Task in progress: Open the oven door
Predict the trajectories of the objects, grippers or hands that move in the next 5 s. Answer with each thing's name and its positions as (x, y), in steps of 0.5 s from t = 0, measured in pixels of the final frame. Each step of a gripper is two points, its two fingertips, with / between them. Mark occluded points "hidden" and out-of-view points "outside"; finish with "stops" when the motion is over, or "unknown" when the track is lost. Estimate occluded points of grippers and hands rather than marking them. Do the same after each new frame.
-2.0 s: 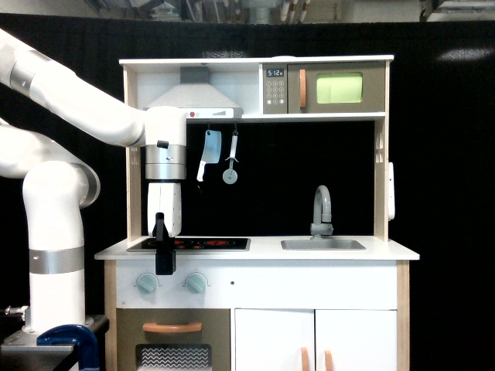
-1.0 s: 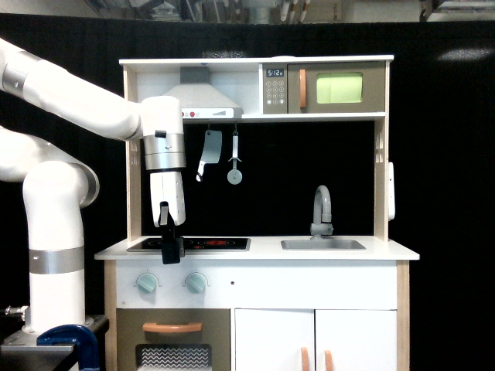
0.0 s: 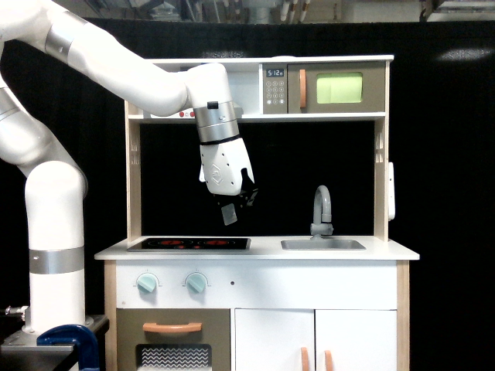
gripper: (225, 218)/(250, 222) (242, 204)/(277, 208) (260, 182)/(300, 187) (266, 172)/(306, 178) (269, 161)/(308, 166) (273, 138)/(311, 143) (277, 114)/(314, 118) (282, 96)/(319, 100) (284, 91)/(319, 95) (284, 89)/(318, 92) (284, 87)/(318, 91)

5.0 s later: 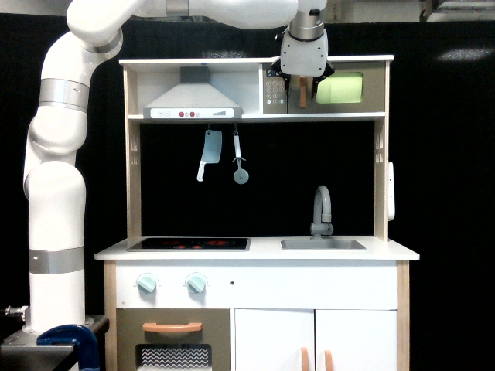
olive oven door with green window and orange handle: (336, 87) (336, 87) (336, 87) (337, 87) (340, 87) (343, 85) (345, 84) (349, 83) stops
gripper: (284, 87)/(318, 91) (297, 91)/(306, 92) (303, 92)/(303, 92) (306, 90)/(306, 90) (311, 89)/(311, 89) (316, 87)/(316, 87) (323, 86)/(323, 86) (331, 84)/(331, 84) (338, 83)/(338, 83) (327, 78)/(356, 81) (323, 77)/(362, 80)

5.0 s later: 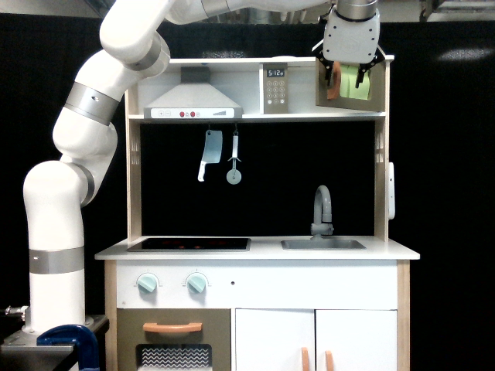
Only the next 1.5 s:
gripper: (323, 77)/(362, 80) (319, 77)/(358, 81) (297, 77)/(339, 81) (272, 83)/(316, 87)

